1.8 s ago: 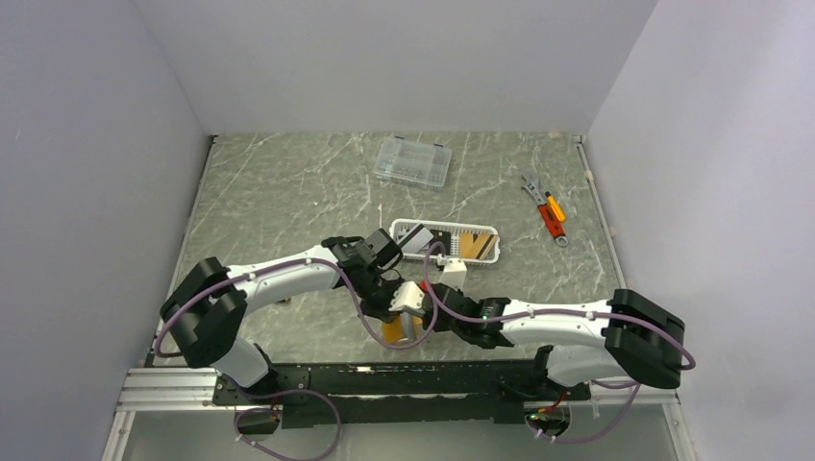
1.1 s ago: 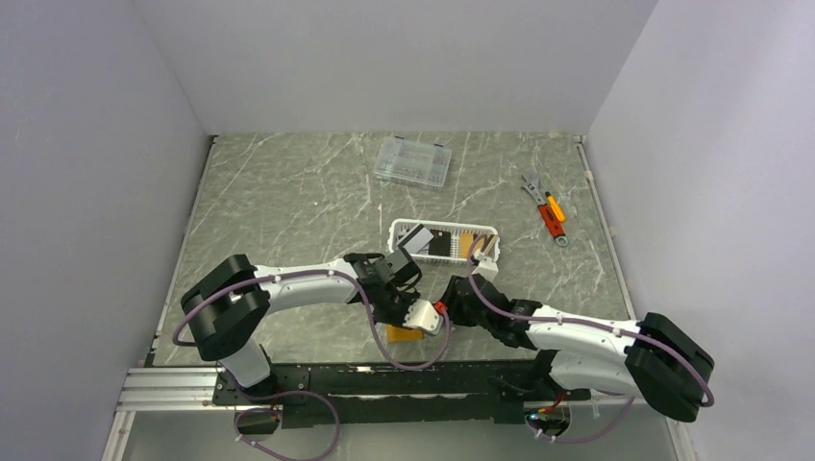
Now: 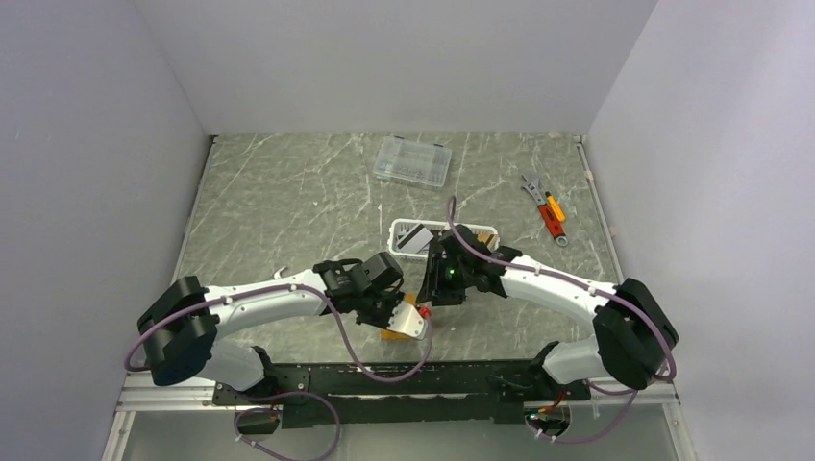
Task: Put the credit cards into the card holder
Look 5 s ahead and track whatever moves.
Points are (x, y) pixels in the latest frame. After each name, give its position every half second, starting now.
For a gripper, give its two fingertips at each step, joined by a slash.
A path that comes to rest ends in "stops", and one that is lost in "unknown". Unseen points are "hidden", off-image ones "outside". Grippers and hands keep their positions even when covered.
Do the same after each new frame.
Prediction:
robot's right gripper: (418, 300)/(431, 303) (412, 310)/(423, 311) (425, 312)/(427, 313) (424, 308)/(428, 309) (425, 309)/(426, 309) (429, 316)/(430, 316) (422, 314)/(422, 314) (412, 316)/(412, 316) (405, 314)/(405, 314) stops

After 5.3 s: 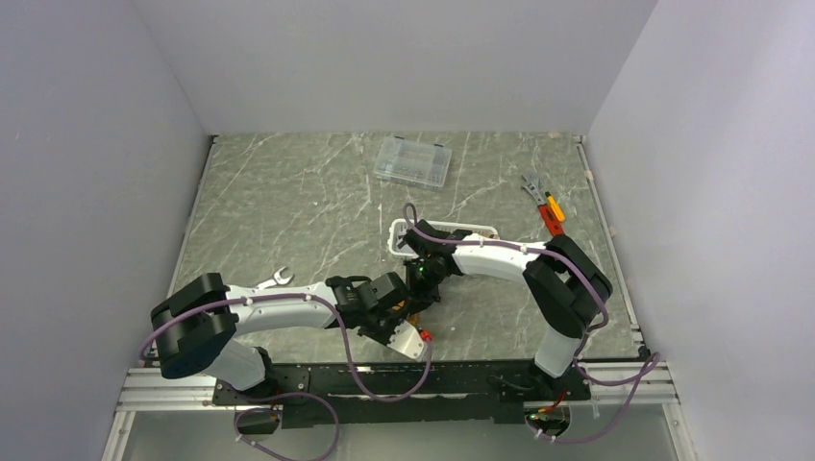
robot's left gripper: (388, 329)/(388, 329) (388, 329)/(388, 329) (386, 330)/(386, 330) (381, 330)/(381, 330) (376, 320)/(376, 320) (385, 318)/(385, 318) (395, 315)/(395, 315) (395, 315)/(395, 315) (391, 296)/(385, 311) (318, 208)/(336, 243) (274, 233)/(303, 244)
robot's right gripper: (403, 316)/(403, 316) (402, 317)/(402, 317) (401, 317)/(402, 317) (404, 315)/(404, 315) (403, 316)/(403, 316) (402, 317)/(402, 317) (401, 315)/(403, 316) (406, 304)/(407, 305) (414, 303)/(423, 305) (492, 219)/(521, 232) (558, 248)/(587, 267)

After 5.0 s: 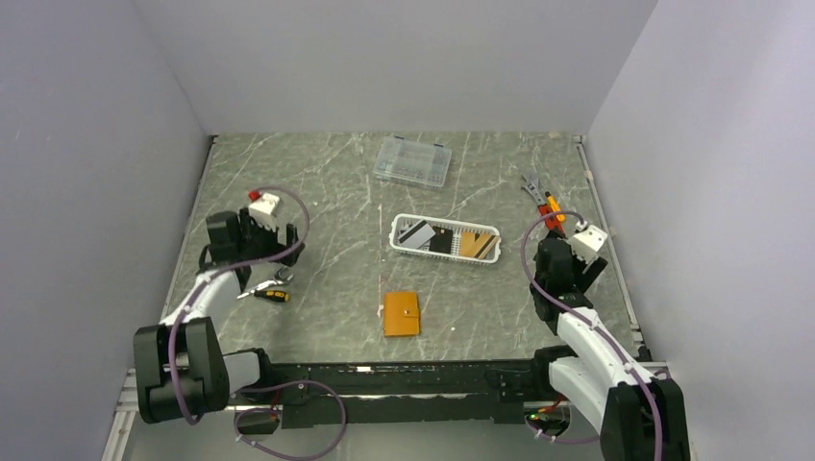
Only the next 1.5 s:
robot's left gripper: (274, 232)/(303, 244) (274, 226)/(305, 241) (268, 213)/(300, 225) (266, 213)/(299, 225)
robot's right gripper: (558, 248)/(587, 268) (561, 237)/(589, 261) (540, 219)/(573, 236) (532, 226)/(565, 238)

